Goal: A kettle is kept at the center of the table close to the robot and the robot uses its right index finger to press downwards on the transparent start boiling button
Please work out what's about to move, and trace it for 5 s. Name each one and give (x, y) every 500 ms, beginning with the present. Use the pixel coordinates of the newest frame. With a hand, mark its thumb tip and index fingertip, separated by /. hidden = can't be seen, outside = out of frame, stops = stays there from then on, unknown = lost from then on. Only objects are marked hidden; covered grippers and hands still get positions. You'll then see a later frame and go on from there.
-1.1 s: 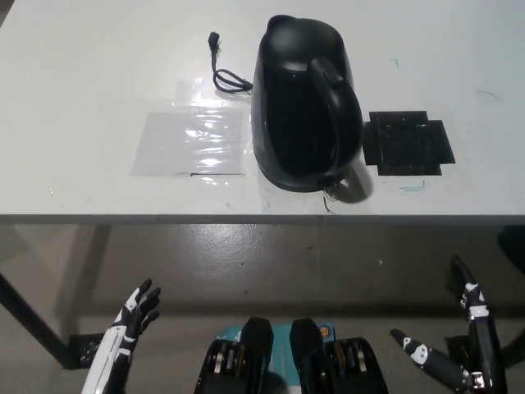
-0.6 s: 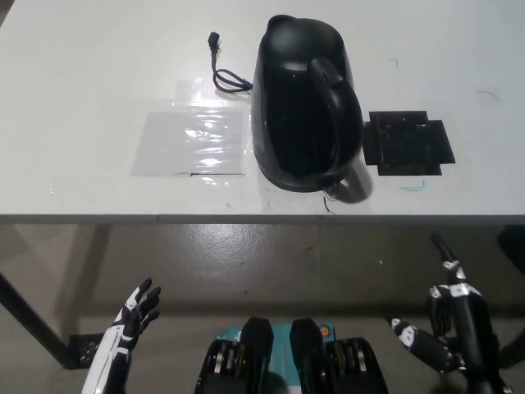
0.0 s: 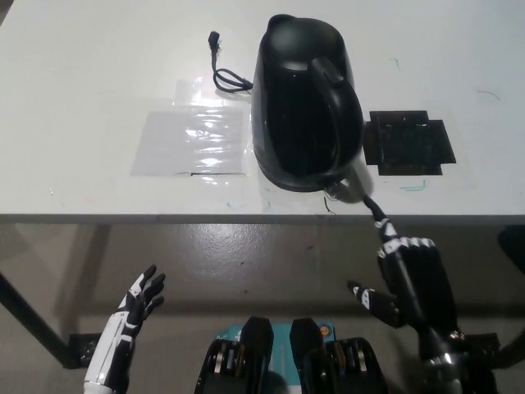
left robot hand: (162, 285)/(154, 266) (167, 277)/(158, 259) (167, 277)/(158, 259) (167, 277)/(159, 259) (167, 277)/(159, 259) (166, 277)/(158, 259) (166, 276)/(157, 257) (166, 274)/(158, 254) (166, 271)/(158, 252) stops
right robot hand: (349, 283)/(363, 197) (356, 279)/(354, 197) (358, 275)/(354, 193) (355, 272)/(347, 188) (348, 270)/(338, 185) (343, 264)/(334, 182) (339, 257)/(334, 179) (337, 257)/(332, 180) (336, 262)/(328, 184) stops

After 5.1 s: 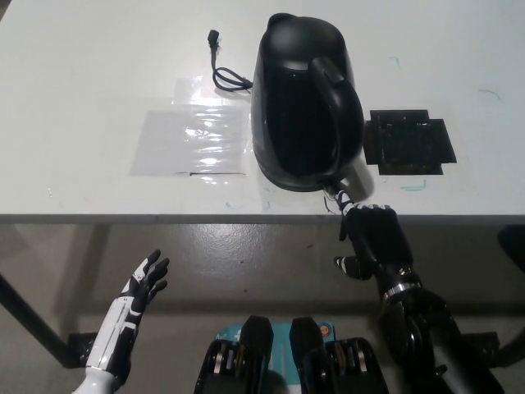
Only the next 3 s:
left robot hand: (167, 269)/(158, 250) (167, 267)/(158, 247) (167, 267)/(159, 248) (167, 267)/(159, 248) (166, 266)/(159, 248) (166, 270)/(158, 251) (166, 284)/(158, 265)
right robot hand: (335, 259)/(329, 183) (333, 260)/(330, 185) (334, 257)/(334, 178) (342, 283)/(359, 174) (396, 333)/(442, 237) (423, 341)/(489, 256) (410, 354)/(474, 275)

